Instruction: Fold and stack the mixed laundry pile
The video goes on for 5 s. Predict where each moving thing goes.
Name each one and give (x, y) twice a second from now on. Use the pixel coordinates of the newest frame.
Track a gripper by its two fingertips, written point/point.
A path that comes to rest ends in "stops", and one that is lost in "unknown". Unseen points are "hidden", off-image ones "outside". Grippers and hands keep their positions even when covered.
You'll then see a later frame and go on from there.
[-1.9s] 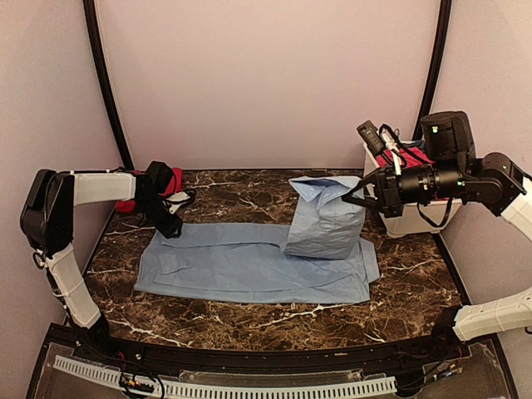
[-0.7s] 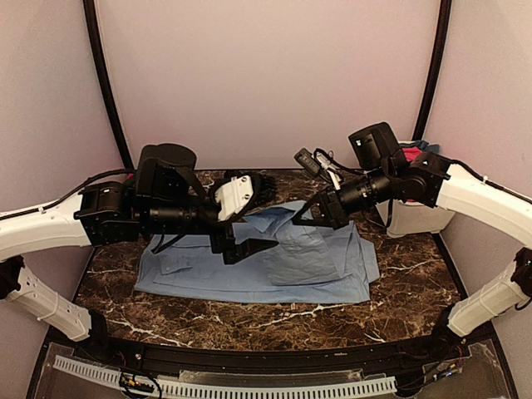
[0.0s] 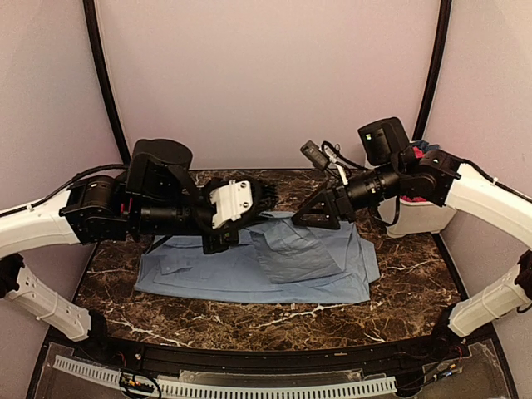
robot's left gripper: (266, 219)/(266, 219) (258, 254)/(258, 254) (239, 202)/(239, 202) (195, 211)/(196, 211) (187, 227)/(187, 227) (166, 219)/(186, 217) (193, 234)/(208, 236) (183, 251)/(198, 253) (211, 278)/(226, 282) (217, 252)/(232, 258) (219, 279)/(232, 286)
robot's right gripper: (294, 220)/(300, 210) (316, 180)/(325, 176) (310, 188)/(322, 187) (313, 206)/(325, 204) (309, 224)/(321, 223) (310, 247)/(323, 245) (308, 277)/(324, 276) (302, 255)/(317, 256) (292, 207)/(306, 208) (298, 206)/(312, 206) (296, 237)/(310, 237)

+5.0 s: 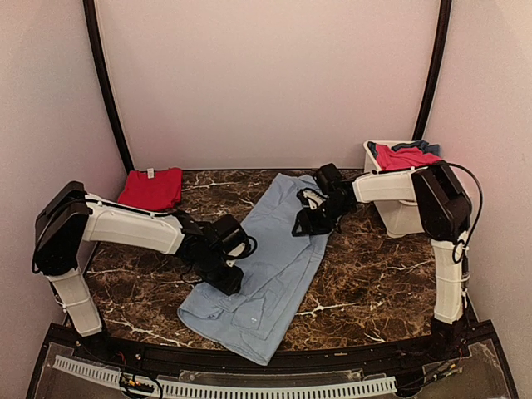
light blue button-up shirt: (263, 268) (274, 267) (270, 254) (269, 254) (268, 254) (267, 254) (266, 254) (266, 254) (265, 254) (266, 254) (266, 260)
robot's left gripper: (226, 285)/(239, 292) (250, 300)/(264, 306) (240, 280)/(253, 284) (225, 248)/(255, 256) (188, 208)/(217, 207) (187, 286)/(203, 282) (198, 311)/(210, 307) (206, 321)/(215, 318) (209, 325)/(218, 323) (201, 313)/(212, 308) (212, 325)/(213, 325)
robot's right gripper: (293, 235)/(306, 234) (272, 222)/(284, 221) (283, 213)/(296, 213) (285, 189)/(303, 189) (319, 157)/(339, 163) (322, 261)/(338, 266) (308, 308)/(321, 312) (292, 319)/(302, 322) (294, 329)/(302, 332) (302, 333)/(303, 333) (314, 336)/(315, 336)

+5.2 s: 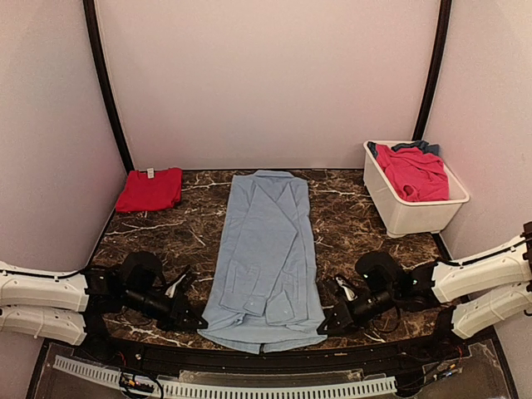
light blue button-up shirt: (265, 265) (266, 264) (268, 257) (269, 238) (270, 222) (271, 215) (270, 211) (269, 207) (269, 204) stops
robot's left gripper: (206, 326)/(206, 326) (212, 323)/(212, 323) (224, 310)/(224, 310) (230, 269)/(230, 269) (233, 214)/(233, 214) (235, 222)/(235, 222) (235, 213)/(235, 213) (231, 210)/(231, 210) (225, 210)/(234, 203) (202, 201)/(218, 186) (220, 230)/(234, 220)
robot's right gripper: (319, 332)/(319, 332) (317, 325)/(317, 325) (312, 314)/(312, 314) (311, 269)/(311, 269) (311, 212)/(311, 212) (302, 206)/(303, 206) (301, 203)/(301, 203) (301, 201)/(301, 201) (297, 196)/(308, 203) (310, 167)/(323, 178) (316, 213)/(329, 223)

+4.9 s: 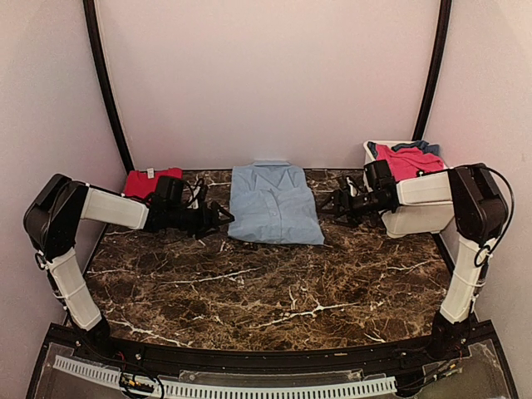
light blue button-up shirt: (273, 204) (273, 204) (273, 204) (273, 204) (272, 205) (272, 205) (272, 211) (272, 217) stops
robot's left gripper: (219, 229)/(232, 219) (229, 238)/(239, 231) (226, 236)/(239, 228) (226, 233)/(241, 225) (234, 230)/(243, 224) (237, 236)/(240, 234) (233, 247)/(234, 246) (210, 241)/(223, 234) (221, 220)/(233, 213) (228, 217)/(238, 212) (227, 217)/(239, 211)
robot's right gripper: (317, 210)/(330, 221) (313, 221)/(323, 230) (313, 224)/(321, 231) (313, 226)/(321, 233) (312, 227)/(319, 234) (312, 232)/(316, 236) (314, 246)/(314, 246) (320, 239)/(332, 247) (306, 206)/(317, 212) (304, 204)/(310, 208) (304, 208)/(308, 210)

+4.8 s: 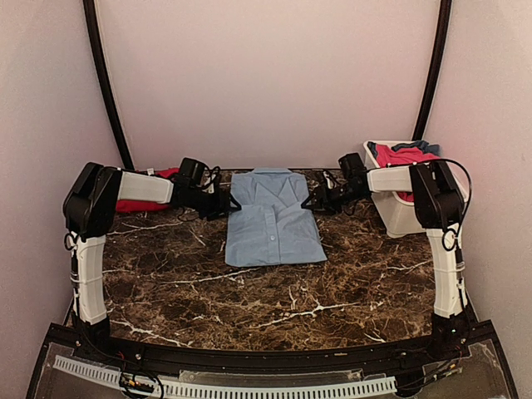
light blue button-up shirt: (272, 219) (272, 219) (271, 217) (271, 218) (271, 219) (272, 218) (272, 219) (272, 222) (272, 226) (275, 241) (276, 241)
robot's left gripper: (229, 215)/(240, 209) (235, 213)/(235, 213) (232, 209)/(233, 208) (214, 200)/(234, 190) (262, 220)/(274, 208) (264, 241)/(276, 227) (244, 223)/(257, 208) (248, 253)/(262, 238) (242, 268)/(255, 255) (247, 235)/(262, 222) (255, 247)/(270, 233)
robot's right gripper: (302, 206)/(309, 211) (305, 208)/(306, 208) (304, 202)/(305, 202) (307, 178)/(323, 185) (277, 206)/(288, 220) (276, 221)/(288, 237) (284, 216)/(295, 231) (276, 236)/(288, 251) (274, 260)/(284, 273) (271, 225)/(283, 239) (282, 230)/(293, 245)

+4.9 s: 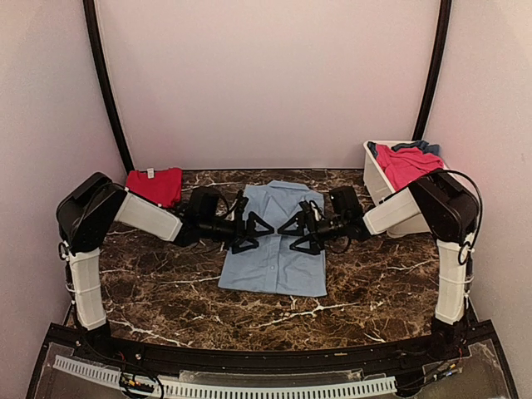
light blue button-up shirt: (276, 241) (278, 243) (278, 248) (275, 249) (265, 255) (275, 263) stops
robot's left gripper: (257, 244)/(272, 231) (242, 251)/(256, 238) (238, 231)/(253, 219) (238, 249)/(254, 238) (227, 241)/(253, 257) (247, 297)/(252, 321) (264, 316)/(263, 334) (269, 320)/(268, 324) (267, 327)/(266, 339) (268, 340)/(266, 358) (270, 324)/(270, 341)
robot's right gripper: (279, 231)/(291, 247) (284, 241)/(293, 253) (275, 209)/(285, 218) (264, 239)/(271, 245) (253, 256)/(257, 258) (262, 265)/(265, 266) (264, 265)/(267, 266) (265, 266)/(267, 267) (266, 290)/(269, 290) (261, 273)/(264, 273) (263, 267)/(266, 267)

